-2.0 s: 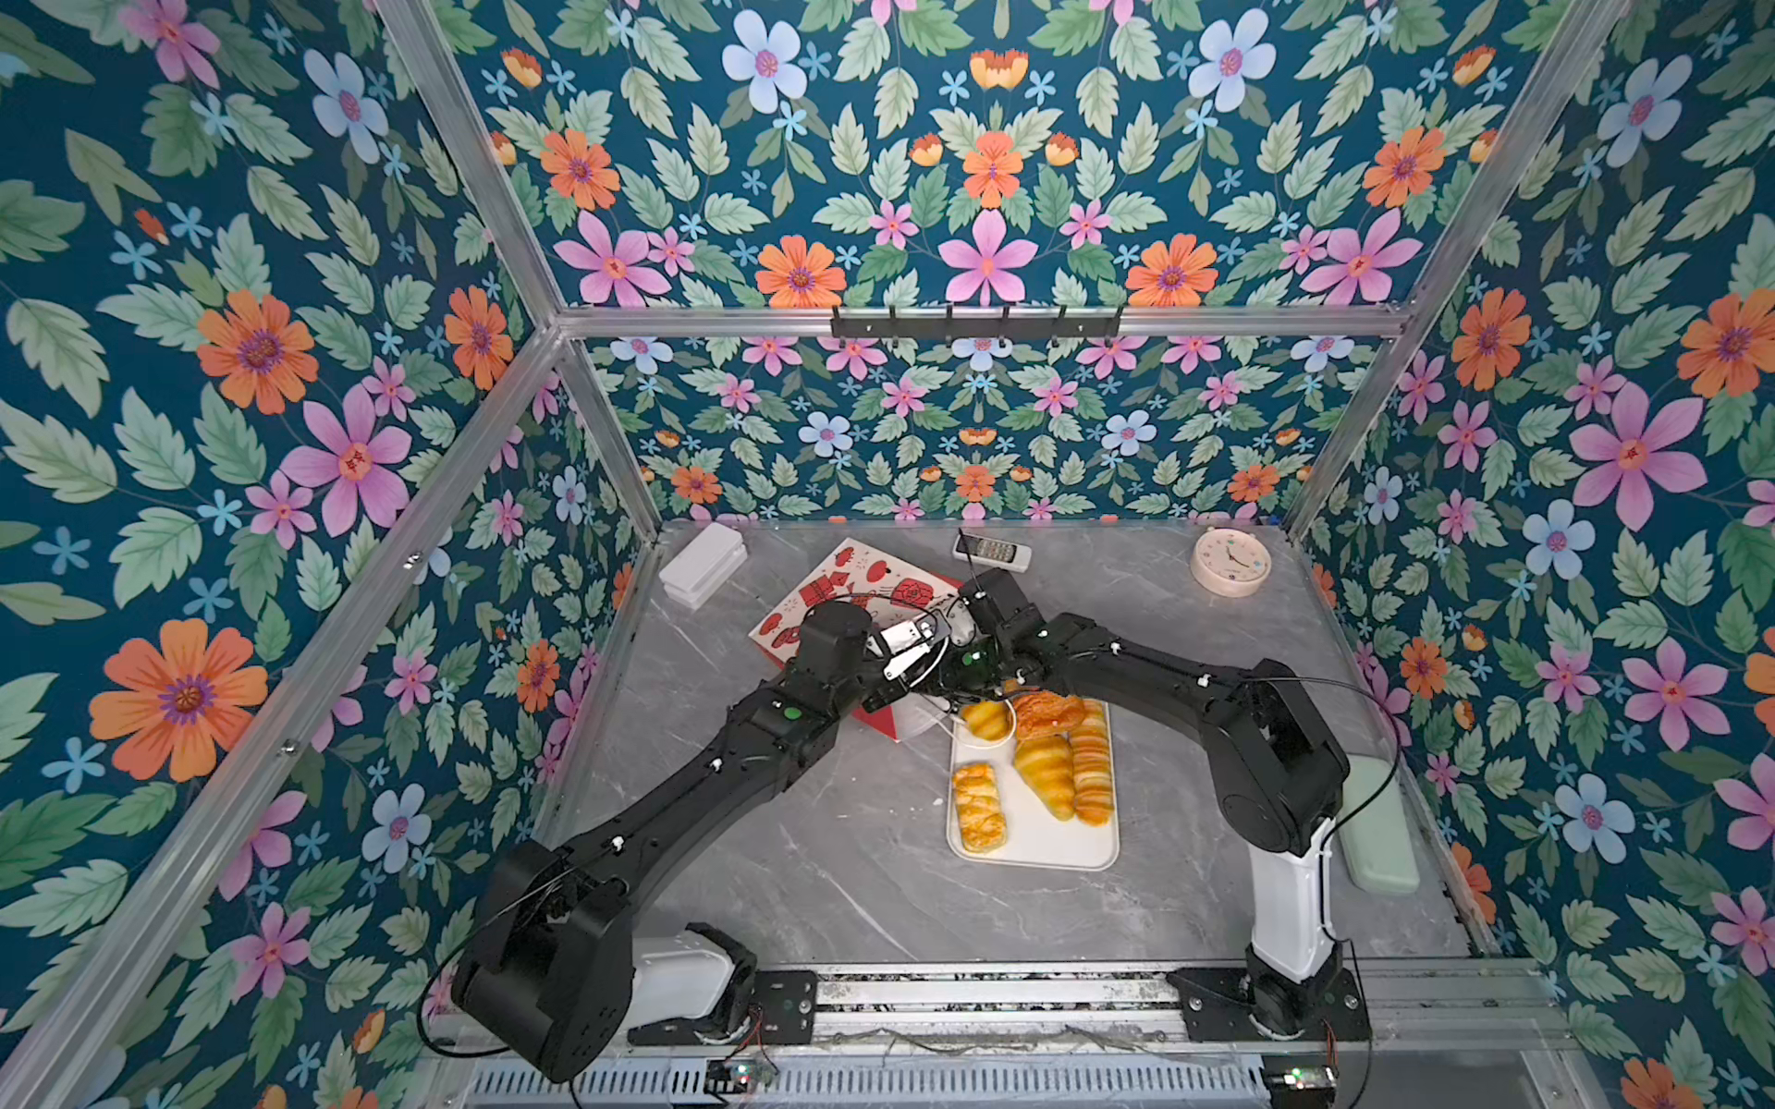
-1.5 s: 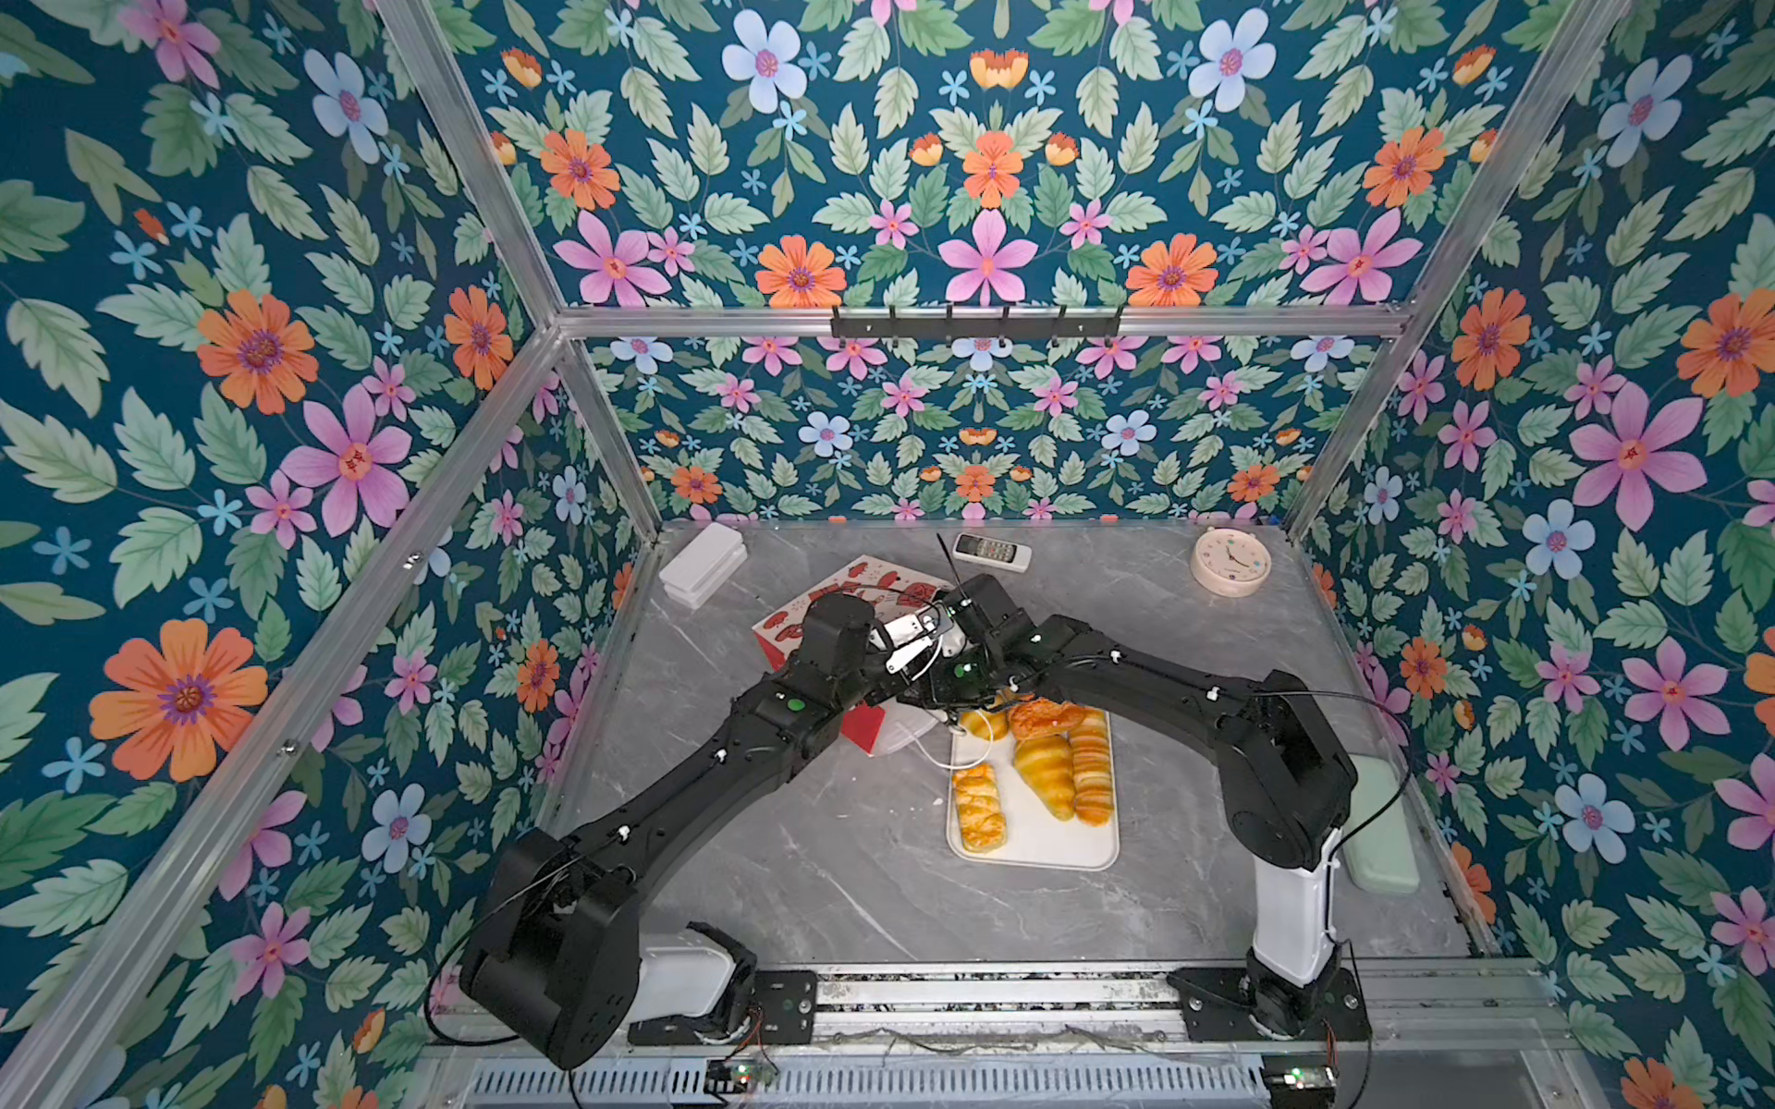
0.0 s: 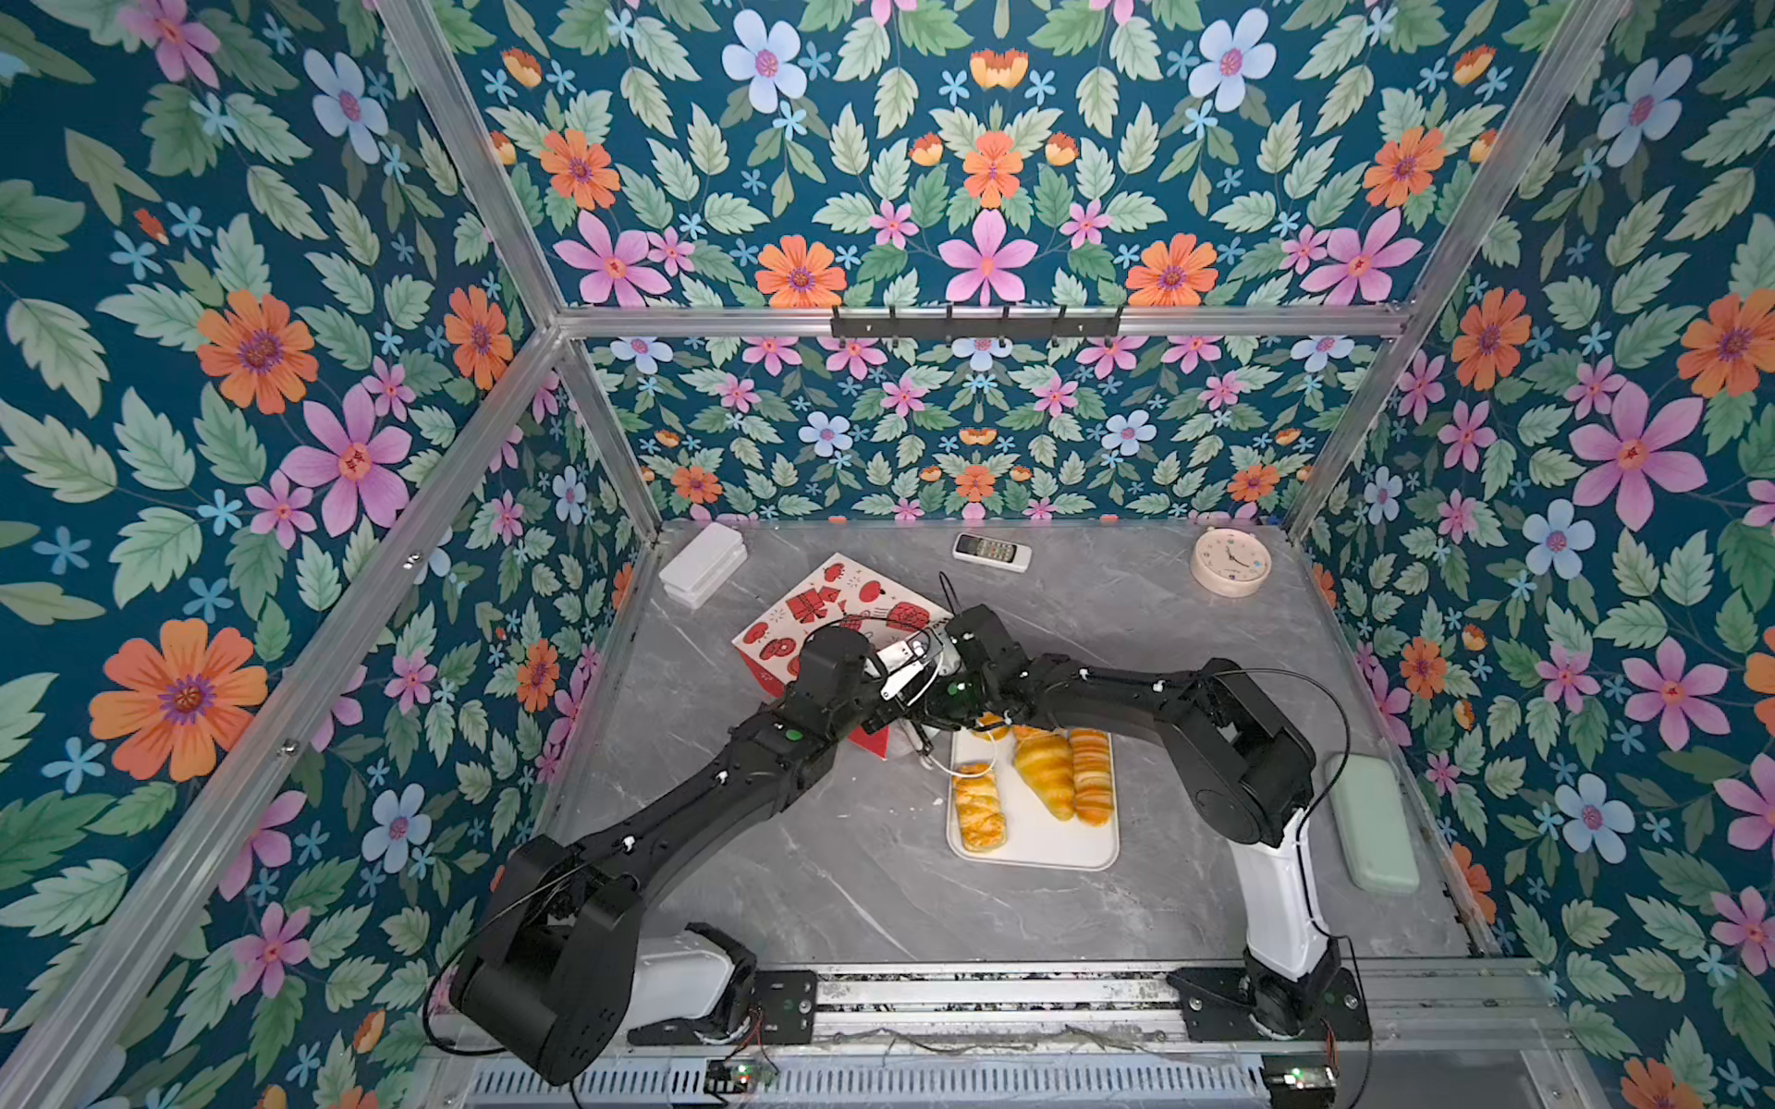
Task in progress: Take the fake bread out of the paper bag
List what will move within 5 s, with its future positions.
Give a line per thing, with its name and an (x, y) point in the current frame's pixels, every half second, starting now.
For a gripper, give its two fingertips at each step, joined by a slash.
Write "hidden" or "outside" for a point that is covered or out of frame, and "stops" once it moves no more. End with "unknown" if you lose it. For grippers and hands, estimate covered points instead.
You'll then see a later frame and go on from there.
red and white paper bag: (838, 643) (839, 640) (844, 637) (845, 634) (841, 632) (843, 635) (848, 635) (836, 638) (831, 629) (809, 623) (806, 622)
left gripper: (901, 665)/(910, 676) (899, 665)/(907, 676) (902, 662)/(910, 673) (904, 659)/(913, 671) (904, 657)/(913, 668) (904, 660)/(913, 671) (907, 658)/(915, 669) (912, 652)/(921, 664) (932, 645)/(940, 659) (928, 634)/(937, 648) (923, 629)/(932, 643)

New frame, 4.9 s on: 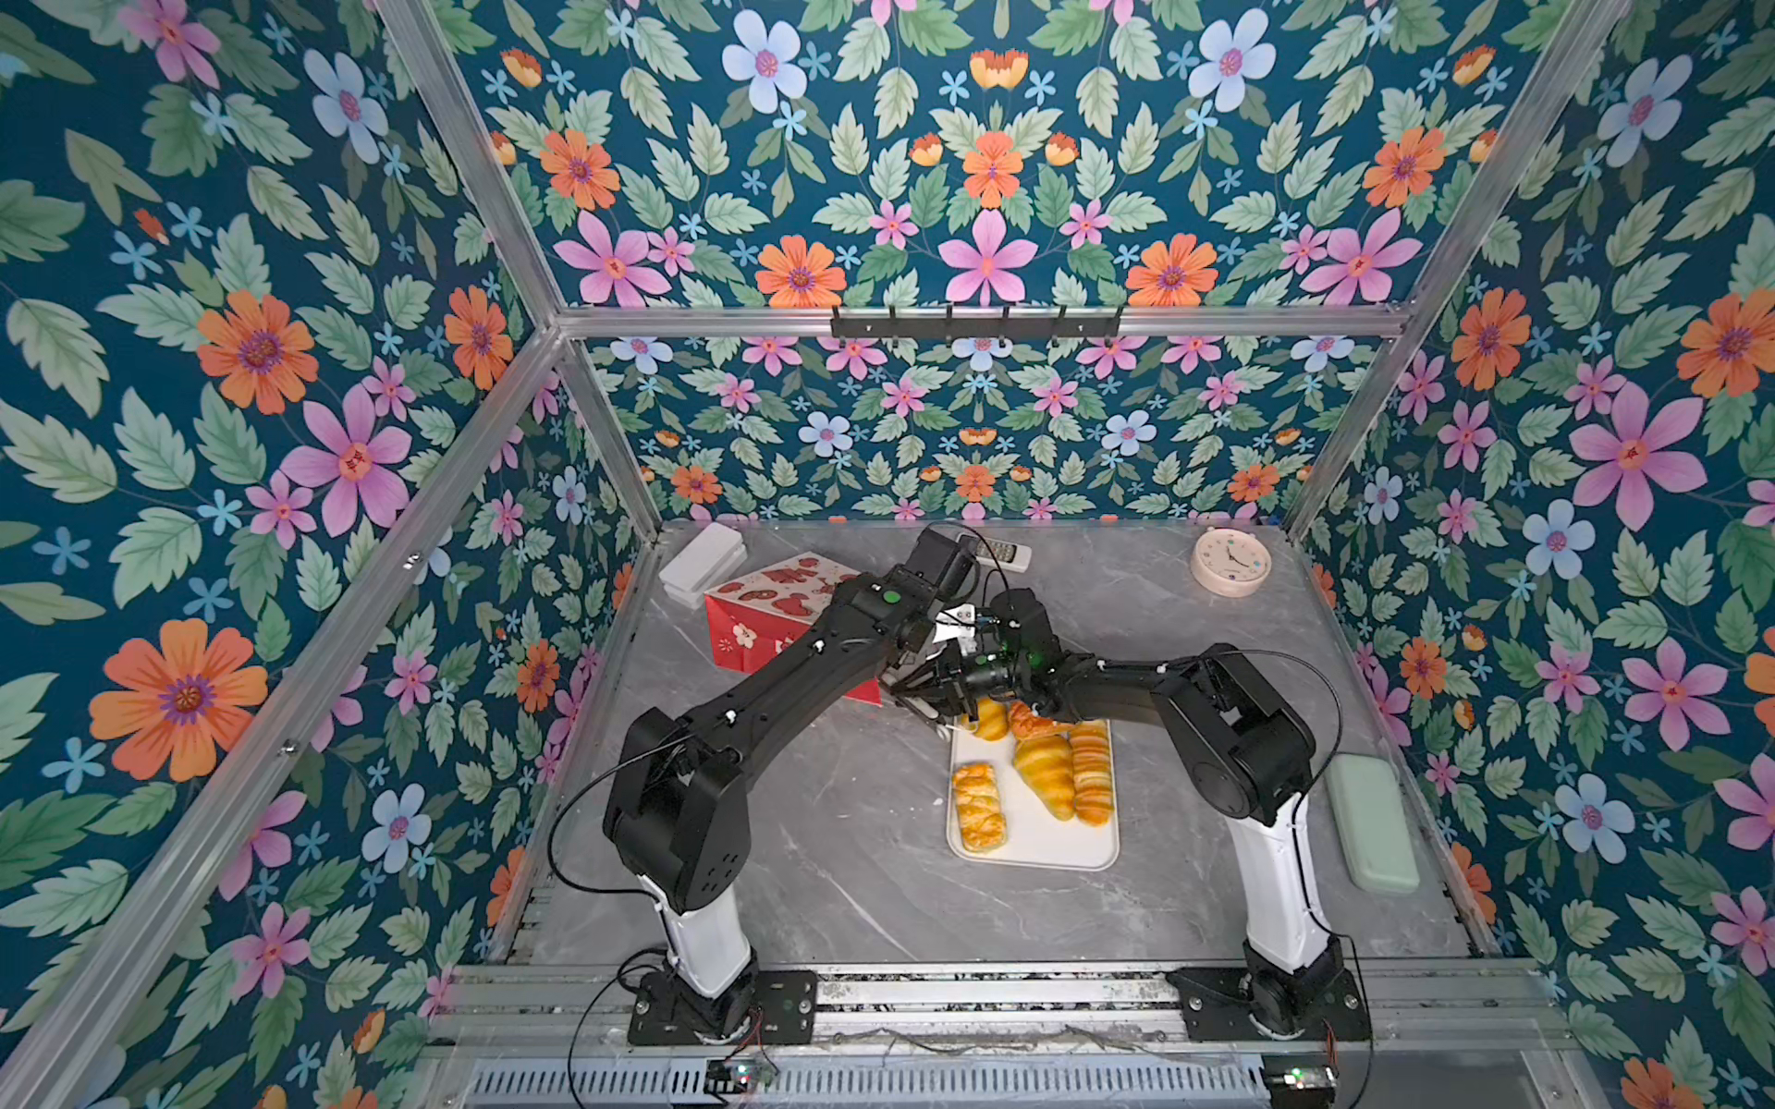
red and white paper bag: (804, 621) (820, 629) (835, 637) (846, 642) (845, 638) (844, 634) (845, 628) (848, 619) (854, 606) (859, 626) (855, 639)
left gripper: (924, 627)/(932, 640) (922, 644)/(930, 657) (920, 661)/(928, 673) (918, 673)/(926, 684) (917, 669)/(925, 680) (916, 665)/(924, 676) (922, 654)/(930, 665) (936, 636)/(945, 647) (952, 618)/(960, 629) (947, 652)/(955, 663) (931, 664)/(940, 675)
right gripper: (890, 693)/(907, 671) (902, 703)/(918, 681) (913, 713)/(929, 691) (919, 720)/(936, 698) (912, 717)/(929, 695) (905, 714)/(922, 692) (896, 708)/(912, 686) (885, 699)/(899, 677) (880, 696)/(894, 674) (889, 708)/(903, 686) (914, 712)/(931, 690)

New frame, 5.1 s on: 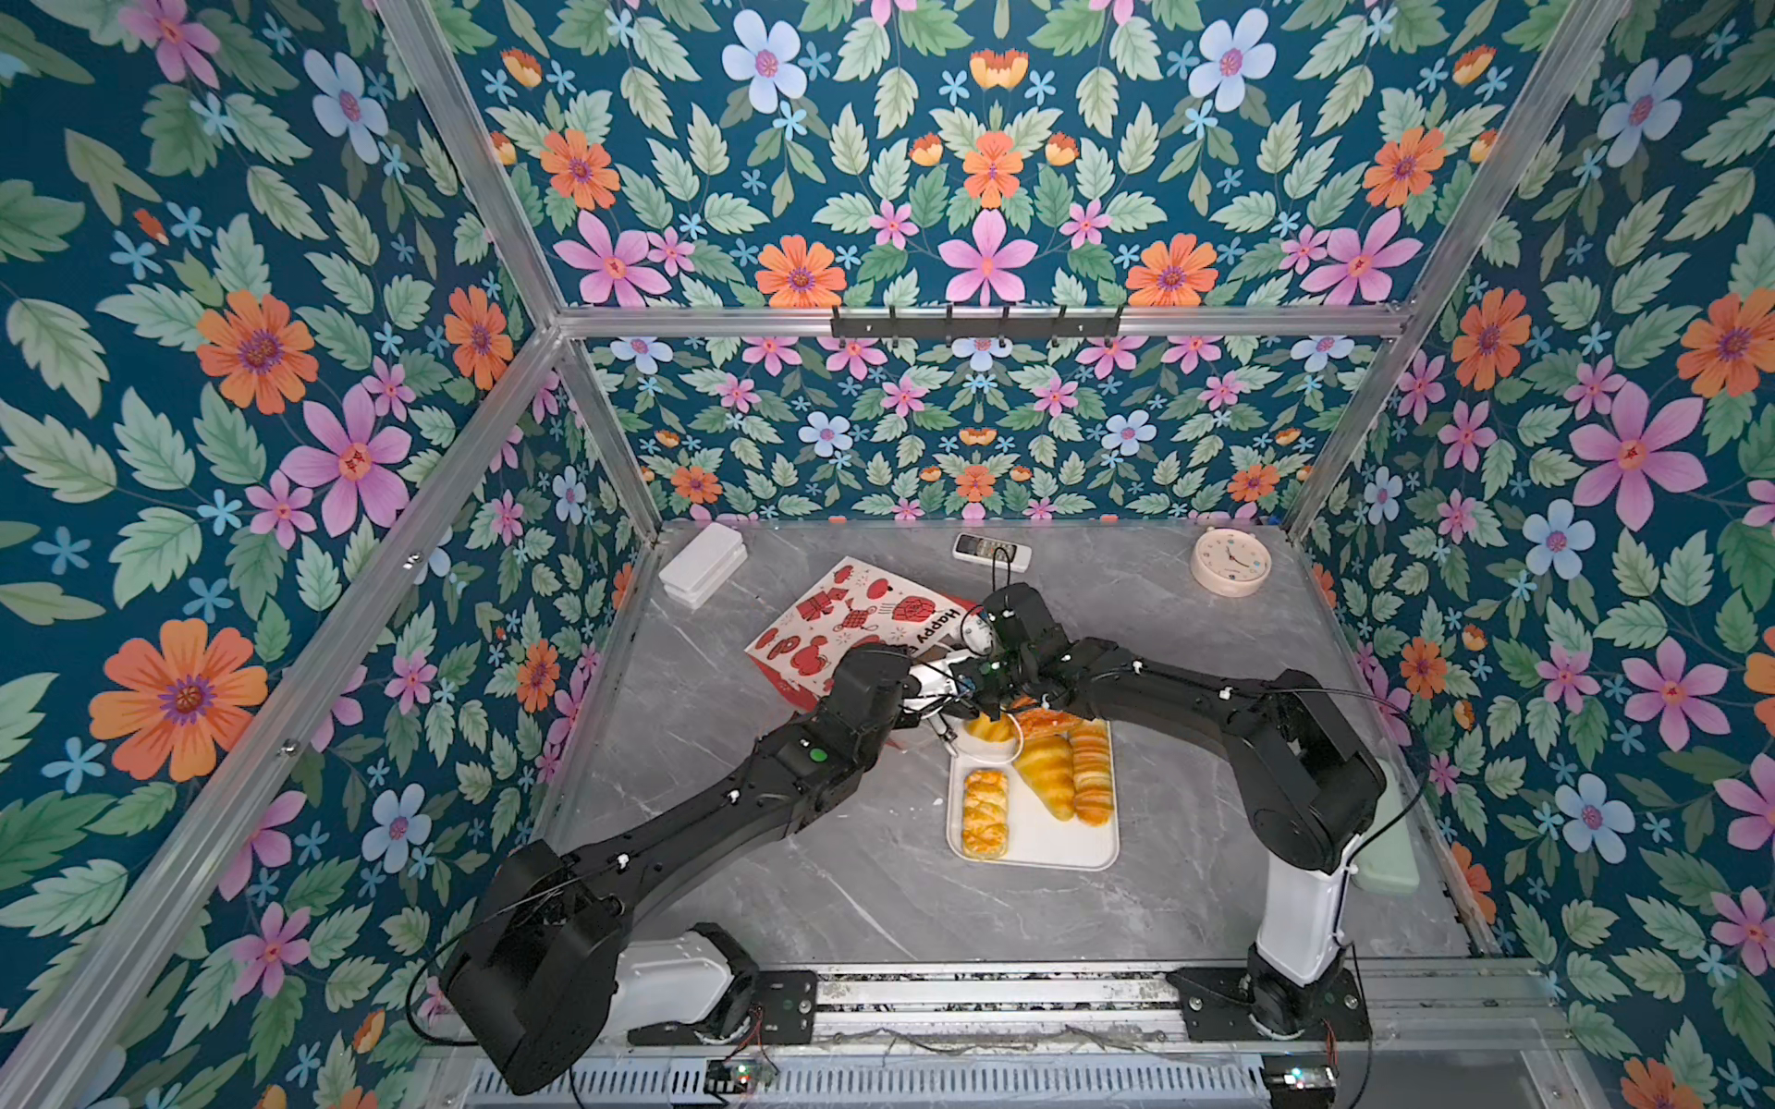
metal tongs with white tips: (899, 690) (911, 696) (920, 699) (938, 699) (943, 701) (929, 688) (915, 682) (910, 676) (905, 674) (903, 675) (916, 682)
right gripper: (918, 713)/(935, 690) (928, 716)/(945, 694) (939, 720)/(956, 698) (957, 719)/(974, 696) (959, 721)/(976, 699) (946, 707)/(962, 685) (935, 699)/(949, 679) stops

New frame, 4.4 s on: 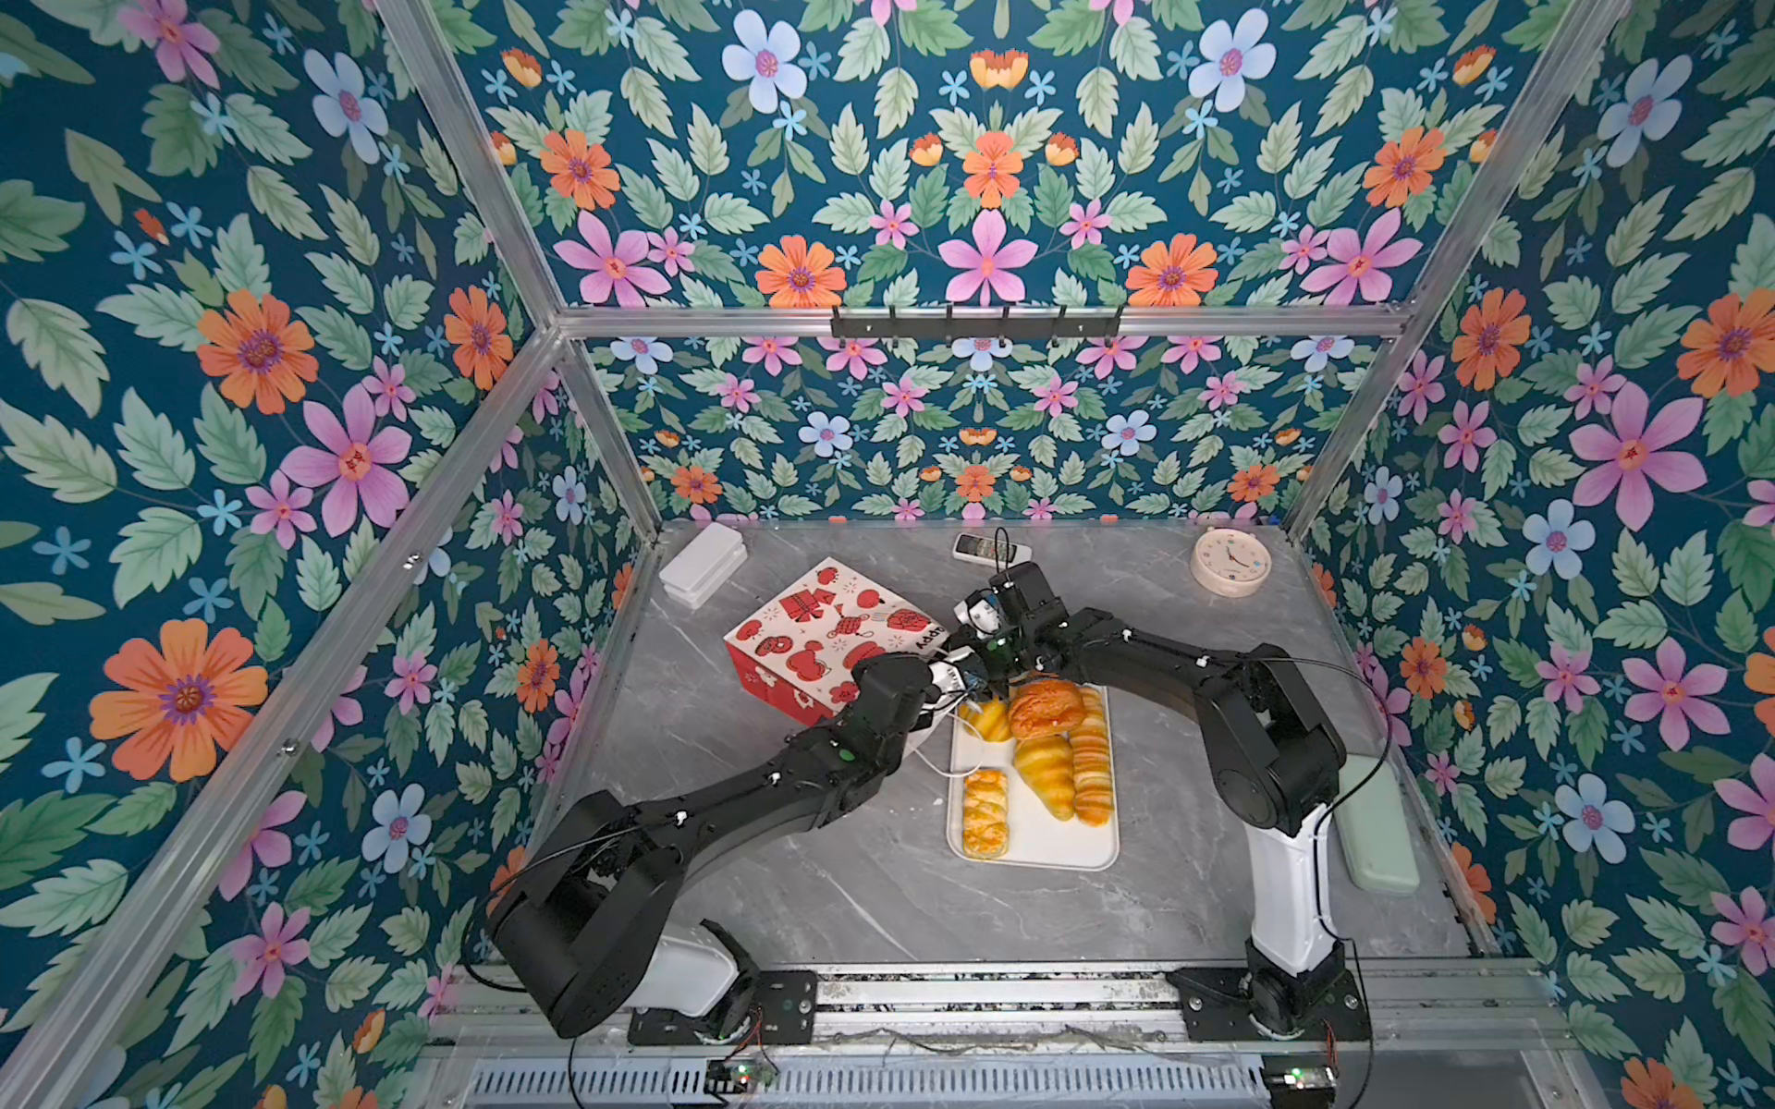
ring-shaped fake bread: hidden hidden hidden hidden (904, 693) (935, 705) (974, 724) (1008, 755) (1041, 788) (1045, 795) (1043, 804)
metal tongs with white tips: (901, 674) (914, 681) (928, 688) (954, 704) (986, 721) (1021, 740) (1062, 769) (1095, 810) (1127, 851) (1129, 859) (1143, 853)
left gripper: (926, 663)/(935, 674) (926, 657)/(935, 668) (926, 651)/(935, 662) (924, 640)/(932, 652) (914, 631)/(922, 642) (905, 627)/(914, 638) (899, 624)/(908, 635) (896, 621)/(904, 632) stops
right gripper: (921, 690)/(932, 674) (933, 697)/(944, 681) (945, 705)/(956, 688) (962, 715)/(973, 699) (989, 730)/(1000, 713) (1022, 749)/(1033, 732) (1062, 780)/(1073, 761) (1094, 821)/(1106, 801) (1124, 862)/(1138, 843) (1128, 872)/(1142, 853) (1141, 869)/(1159, 848)

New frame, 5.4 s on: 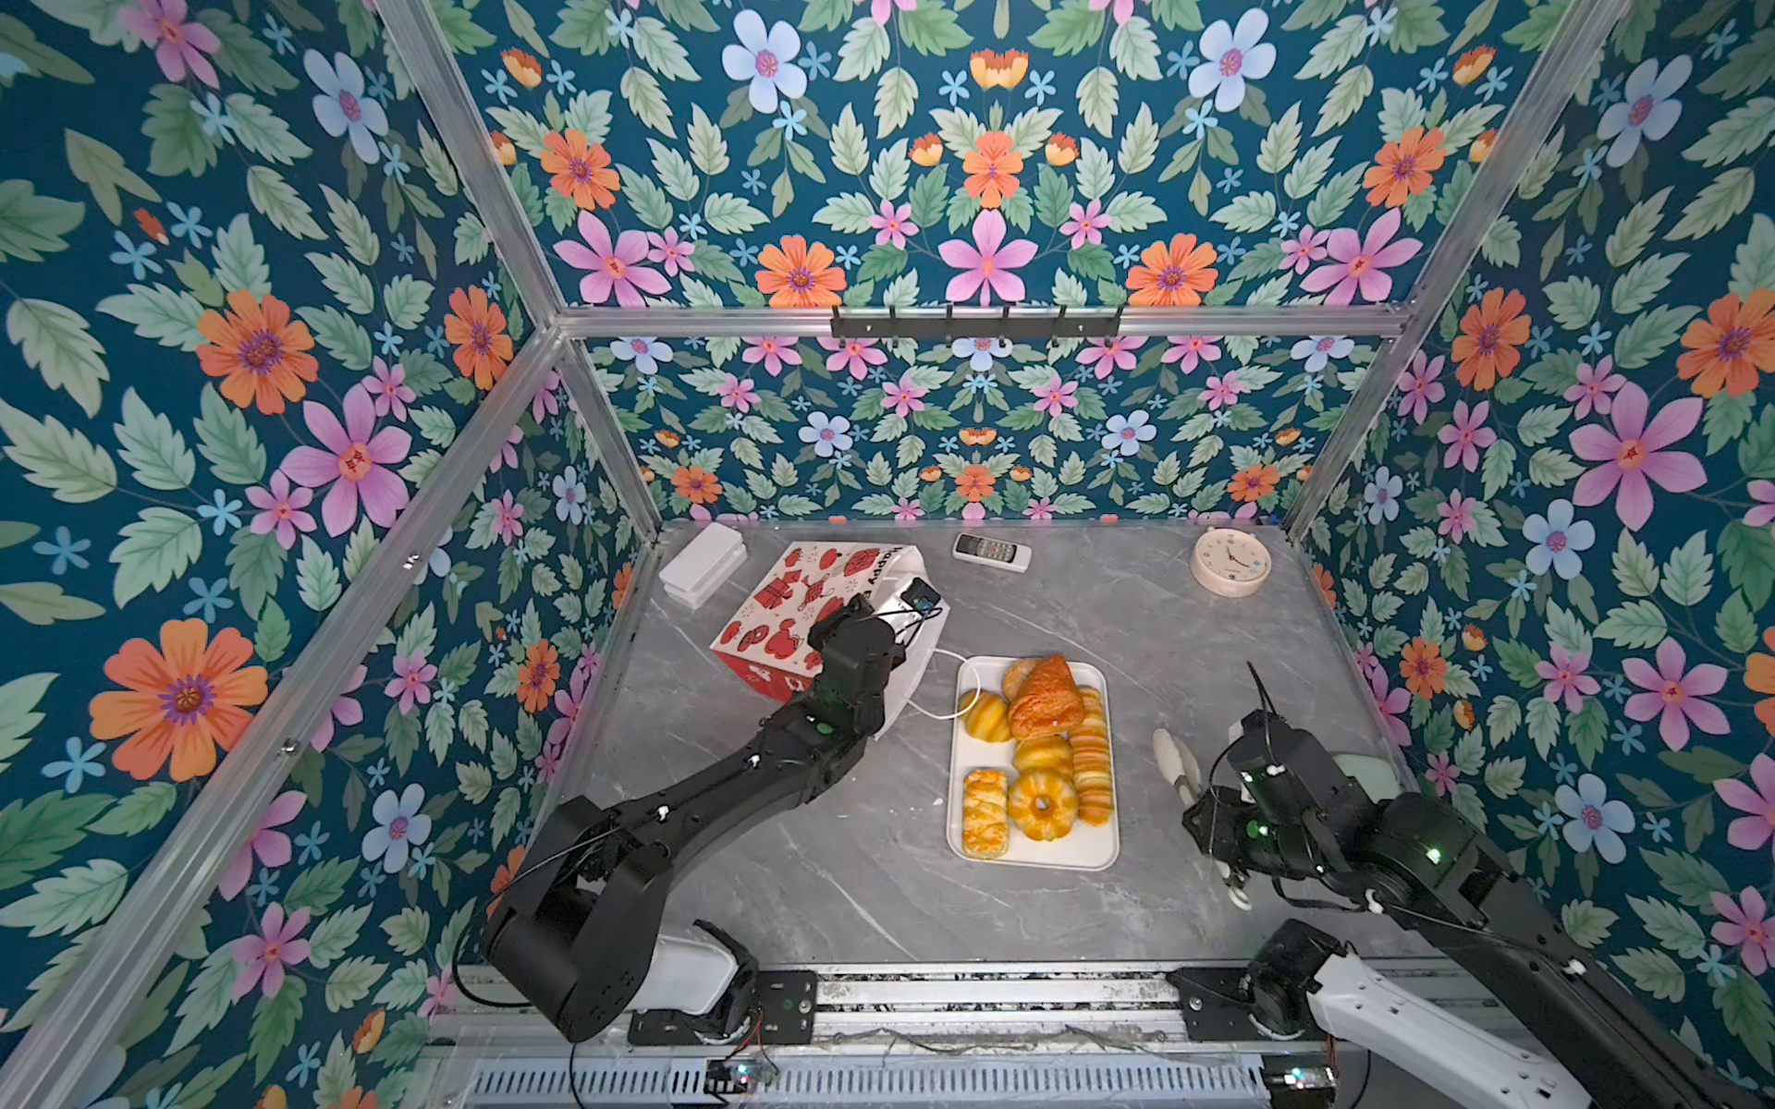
red and white paper bag: (826, 627) (863, 609) (891, 608) (916, 627) (921, 635) (885, 625) (867, 622) (850, 621) (829, 623) (812, 627) (810, 627)
metal tongs with white tips: (1201, 812) (1205, 737) (1193, 702) (1187, 726) stops
left gripper: (885, 596)/(893, 607) (885, 568)/(894, 579) (887, 566)/(898, 577) (895, 586)/(906, 597) (896, 593)/(907, 604) (862, 578)/(873, 589) (848, 570)/(860, 581) (838, 564)/(847, 584) (807, 568)/(818, 610) (720, 608)/(760, 646) (628, 738)/(731, 703)
right gripper: (1187, 821)/(1215, 810) (1186, 755)/(1220, 750) (1174, 724)/(1209, 720) (1160, 738)/(1217, 738) (1151, 740)/(1236, 748) (1146, 740)/(1237, 749) (1144, 740)/(1237, 749) (1142, 740)/(1236, 749) (1141, 736)/(1236, 746) (1149, 722)/(1244, 735) (1176, 697)/(1256, 699)

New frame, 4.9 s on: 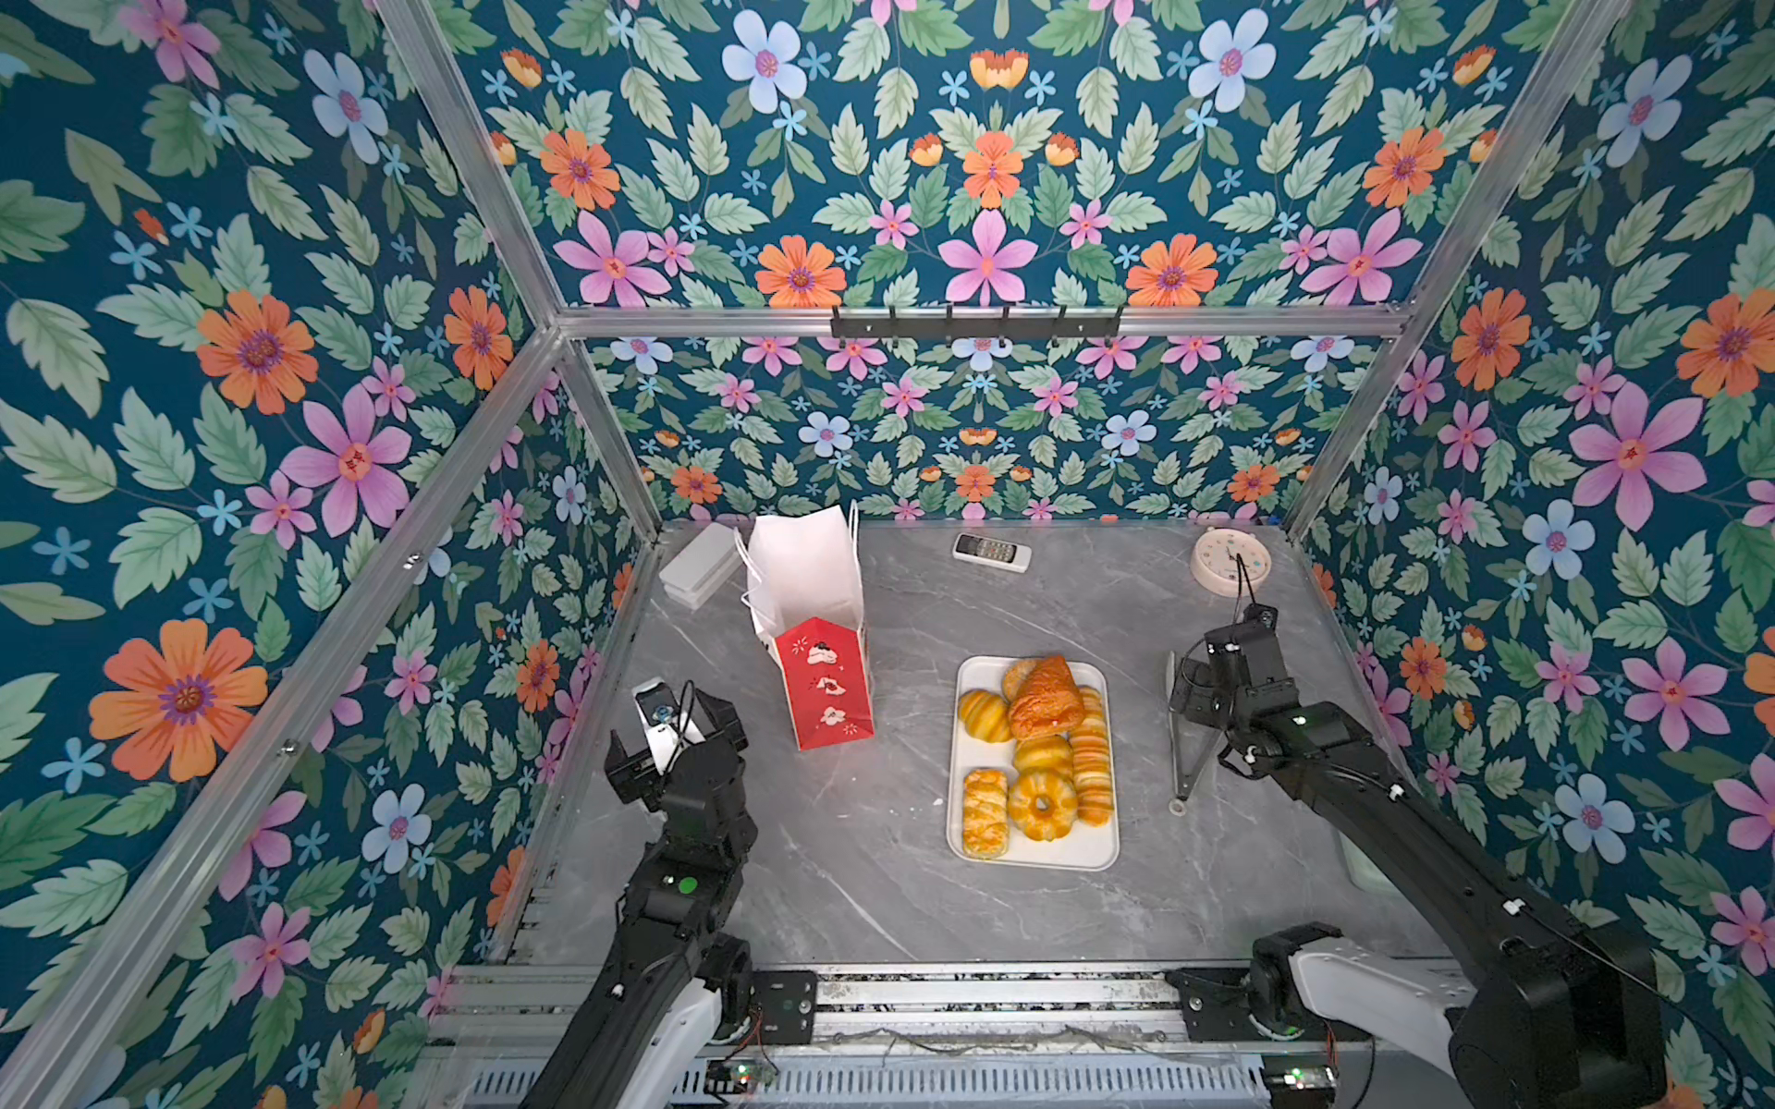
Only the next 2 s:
left gripper: (621, 740)/(727, 704) (671, 721)/(760, 699) (688, 679)/(768, 663) stops
right gripper: (1176, 696)/(1256, 699) (1176, 701)/(1256, 701) (1168, 690)/(1251, 685) (1187, 679)/(1269, 679) (1206, 668)/(1287, 674)

